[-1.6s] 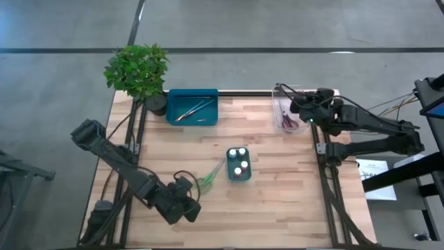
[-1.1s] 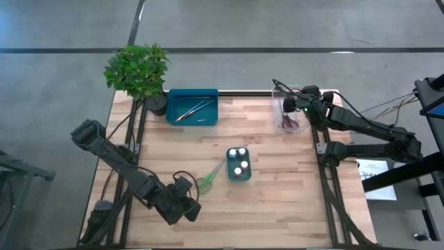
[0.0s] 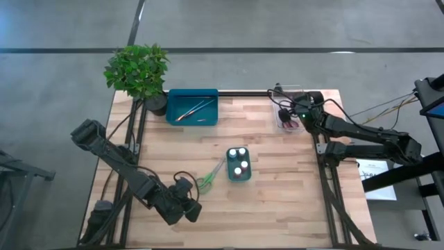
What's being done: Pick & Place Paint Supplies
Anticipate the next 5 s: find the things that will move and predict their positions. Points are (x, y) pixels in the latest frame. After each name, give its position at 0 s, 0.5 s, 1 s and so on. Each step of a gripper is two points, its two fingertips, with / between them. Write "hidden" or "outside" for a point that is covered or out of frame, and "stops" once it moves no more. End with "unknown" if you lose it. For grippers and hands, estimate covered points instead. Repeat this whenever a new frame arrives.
robot's left gripper: (197, 204)/(201, 207) (197, 205)/(201, 208) (197, 205)/(202, 208) (198, 204)/(201, 208) (195, 208)/(198, 213) (200, 208)/(202, 214) (199, 192)/(202, 197) (190, 183)/(195, 187) (194, 174)/(199, 177) (194, 176)/(199, 179) (199, 182)/(204, 186)
robot's right gripper: (293, 96)/(293, 96) (292, 98)/(292, 98) (286, 99)/(291, 97) (285, 94)/(292, 91) (276, 98)/(282, 95) (270, 104)/(275, 101) (268, 107)/(272, 105) stops

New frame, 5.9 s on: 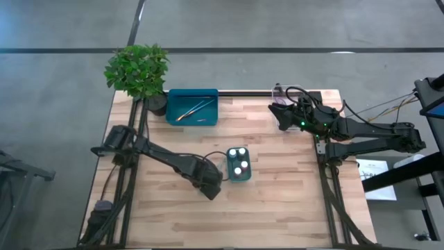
green-handled scissors: (210, 178) (210, 178) (210, 176) (208, 173) (209, 166) (210, 158) (215, 149) stops
robot's left gripper: (201, 184)/(205, 188) (199, 183)/(203, 187) (199, 184)/(201, 186) (198, 182)/(201, 184) (201, 180)/(203, 182) (205, 169)/(208, 171) (209, 164)/(211, 166) stops
robot's right gripper: (268, 106)/(271, 104) (268, 106)/(271, 104) (268, 106)/(271, 104) (268, 106)/(271, 104) (268, 106)/(271, 104) (266, 110)/(268, 108) (246, 125)/(249, 125) (231, 134)/(234, 134) (215, 139)/(220, 138) (222, 141)/(227, 139) (218, 137)/(223, 136)

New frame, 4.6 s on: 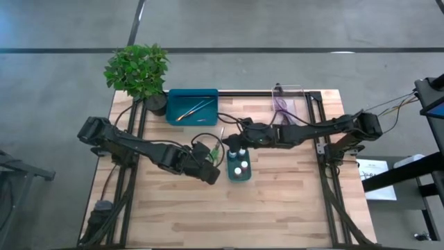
green-handled scissors: (216, 148) (218, 147) (211, 158) (208, 164) stops
robot's left gripper: (209, 161)/(212, 163) (211, 162)/(214, 164) (212, 162)/(213, 163) (212, 163)/(212, 163) (210, 175)/(210, 175) (207, 179)/(206, 187) (211, 176)/(209, 184) stops
robot's right gripper: (222, 141)/(226, 139) (218, 138)/(222, 137) (217, 140)/(219, 140) (220, 134)/(220, 134) (223, 132)/(223, 132) (230, 128)/(230, 128) (235, 128)/(237, 127) stops

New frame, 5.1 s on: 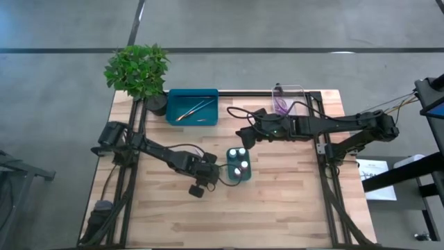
green-handled scissors: (207, 164) (208, 162) (210, 157) (214, 150) (215, 149) (215, 149) (215, 148) (218, 144) (234, 126) (272, 113) (286, 114)
robot's left gripper: (211, 177)/(209, 181) (212, 179)/(212, 179) (218, 171)/(218, 172) (228, 154)/(228, 155) (228, 155)/(228, 155) (228, 155)/(228, 156) (227, 155)/(227, 156) (227, 154)/(227, 158) (218, 169)/(218, 175) (199, 193)/(199, 199) (198, 194)/(199, 199)
robot's right gripper: (236, 132)/(240, 130) (235, 134)/(240, 131) (238, 129)/(242, 126) (237, 133)/(240, 130) (237, 138)/(241, 136) (225, 145)/(228, 143) (218, 144)/(222, 141) (221, 138)/(222, 137) (233, 127)/(234, 127) (280, 110)/(281, 110) (297, 112)/(298, 112)

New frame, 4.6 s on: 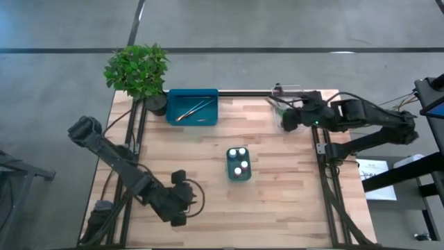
green-handled scissors: (280, 111) (287, 115) stops
robot's left gripper: (197, 196)/(197, 201) (199, 193)/(199, 198) (199, 192)/(200, 197) (202, 194)/(203, 198) (204, 193)/(205, 197) (204, 192)/(206, 197) (205, 192)/(206, 197) (208, 184)/(210, 189) (213, 182)/(213, 187) (206, 182)/(207, 187) (201, 176)/(202, 181)
robot's right gripper: (286, 111)/(287, 110) (299, 110)/(300, 110) (298, 105)/(299, 105) (297, 107)/(298, 107) (297, 105)/(298, 104) (295, 106)/(297, 104) (291, 107)/(297, 101) (292, 133)/(291, 126) (301, 130)/(299, 125) (299, 140)/(298, 136) (299, 135)/(297, 132)

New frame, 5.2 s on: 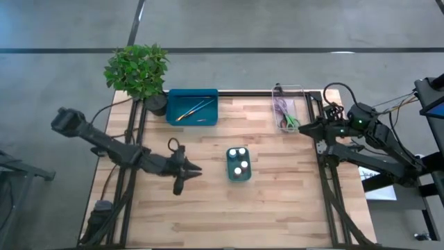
robot's left gripper: (202, 171)/(202, 176) (194, 155)/(193, 159) (185, 155)/(184, 160) (181, 155)/(180, 160) (178, 152)/(177, 156) stops
robot's right gripper: (298, 132)/(297, 130) (298, 128)/(297, 127) (297, 124)/(297, 123) (295, 122)/(295, 122) (294, 121)/(295, 121) (294, 121)/(295, 121) (294, 122)/(295, 119) (285, 127)/(284, 121) (280, 153)/(277, 146) (279, 154)/(277, 145) (283, 155)/(282, 145)

